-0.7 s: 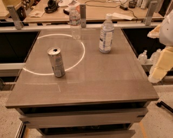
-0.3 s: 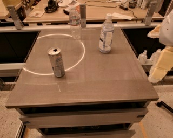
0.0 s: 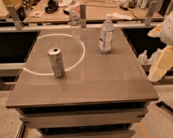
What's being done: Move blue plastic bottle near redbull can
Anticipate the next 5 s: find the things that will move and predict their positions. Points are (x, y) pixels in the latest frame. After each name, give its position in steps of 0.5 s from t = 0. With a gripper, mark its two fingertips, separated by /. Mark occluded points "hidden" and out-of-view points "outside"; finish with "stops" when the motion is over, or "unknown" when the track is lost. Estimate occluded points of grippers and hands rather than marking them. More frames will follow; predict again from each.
robot gripper: (152, 80)/(149, 34) (150, 74)/(149, 31) (150, 70)/(150, 31) (149, 69)/(152, 33) (143, 69)/(154, 37) (138, 67)/(154, 41) (135, 63)/(157, 42) (134, 62)/(155, 41) (125, 60)/(145, 39) (115, 58)/(133, 39) (106, 57)/(123, 39)

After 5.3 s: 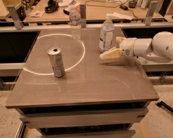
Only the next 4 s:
blue-labelled plastic bottle: (106, 35) (106, 35) (105, 36) (105, 36) (102, 38) (94, 46) (86, 48) (79, 49) (76, 54)
robot gripper: (101, 57)/(117, 39) (98, 53)/(112, 37) (99, 46)/(108, 36) (99, 45)/(107, 36) (97, 49)/(105, 39) (91, 57)/(97, 45) (84, 60)/(89, 48) (78, 62)/(83, 49) (75, 67)/(79, 53)

